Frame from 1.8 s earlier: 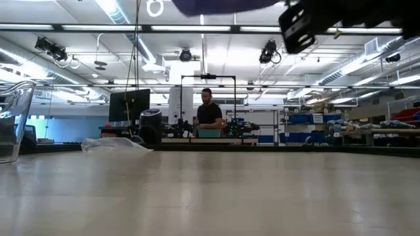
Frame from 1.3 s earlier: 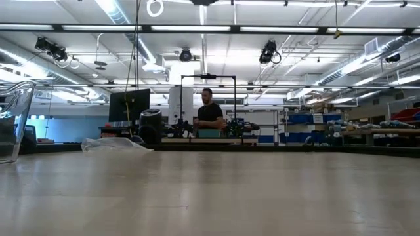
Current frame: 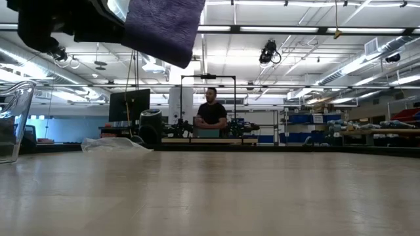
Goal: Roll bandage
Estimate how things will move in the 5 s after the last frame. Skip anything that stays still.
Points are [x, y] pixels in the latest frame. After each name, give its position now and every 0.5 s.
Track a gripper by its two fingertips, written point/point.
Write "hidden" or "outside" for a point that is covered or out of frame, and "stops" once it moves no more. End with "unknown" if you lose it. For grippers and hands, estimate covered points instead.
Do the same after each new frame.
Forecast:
purple bandage: [164, 23] hidden hidden hidden [192, 1] [218, 10] [211, 15] [171, 57] [145, 83] [138, 78] [159, 54]
robot's left gripper: [141, 38]/[140, 39] outside outside outside outside outside outside outside outside outside outside
robot's right gripper: outside outside outside outside outside [212, 10]/[221, 19] [216, 18]/[224, 30] [208, 0]/[215, 18] outside outside/[249, 4] [252, 4]/[240, 23]

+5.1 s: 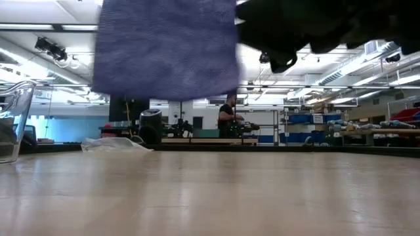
purple bandage: [167, 47] [193, 44] [211, 36] hidden hidden hidden hidden hidden hidden hidden [196, 26]
robot's right gripper: [237, 13]/[228, 32] [197, 4]/[193, 32] [198, 33]/[197, 38] outside outside outside outside outside outside outside outside/[205, 1]

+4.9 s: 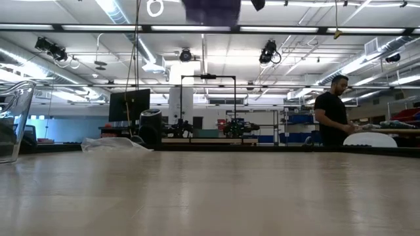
purple bandage: [211, 8] [135, 98] [137, 63] [161, 38] [192, 23] [205, 14] hidden hidden hidden hidden hidden
robot's right gripper: outside outside [230, 51]/[231, 55] [251, 50]/[250, 56] outside/[249, 7] outside/[208, 6] [187, 11]/[188, 13] outside outside outside outside

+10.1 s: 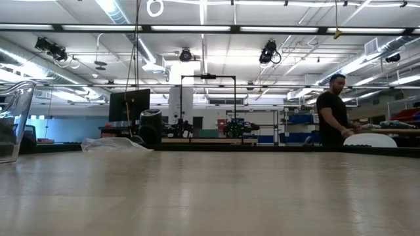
purple bandage: hidden hidden hidden hidden hidden [219, 88] [216, 140] [207, 143] [195, 147] stops
robot's left gripper: outside outside outside outside outside [204, 69]/[205, 67] [205, 128]/[206, 127] [193, 145]/[194, 145] [177, 151]/[180, 153] [175, 156]/[178, 159] [174, 159]/[177, 162]
robot's right gripper: outside outside outside outside outside [299, 17]/[299, 17] [296, 16]/[296, 16] [295, 13]/[295, 14] [295, 13]/[295, 13] [297, 12]/[296, 13] [297, 10]/[297, 13]

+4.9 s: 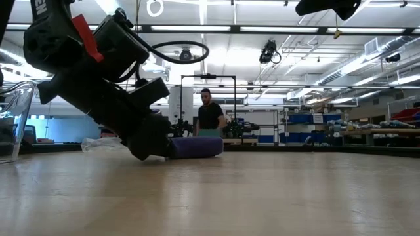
purple bandage: [195, 147] [196, 148] [191, 148] [189, 148] [189, 148] [190, 149] [191, 149] [192, 149] [192, 149] [190, 149] [186, 149]
robot's left gripper: [173, 159]/[176, 162] [172, 157]/[174, 162] [164, 155]/[164, 157] [144, 161]/[143, 161] [174, 114]/[174, 114] [169, 147]/[169, 147] [176, 142]/[176, 142] [180, 138]/[180, 138] [184, 133]/[184, 133] [190, 124]/[190, 124] [190, 114]/[190, 114]
robot's right gripper: [297, 11]/[297, 12] [298, 9]/[297, 14] [300, 8]/[299, 14] [301, 8]/[300, 13] [293, 15]/[293, 16] [290, 18]/[290, 18] [276, 29]/[276, 29] [213, 102]/[214, 102] [199, 125]/[199, 125] [202, 140]/[202, 140] [211, 150]/[211, 150]

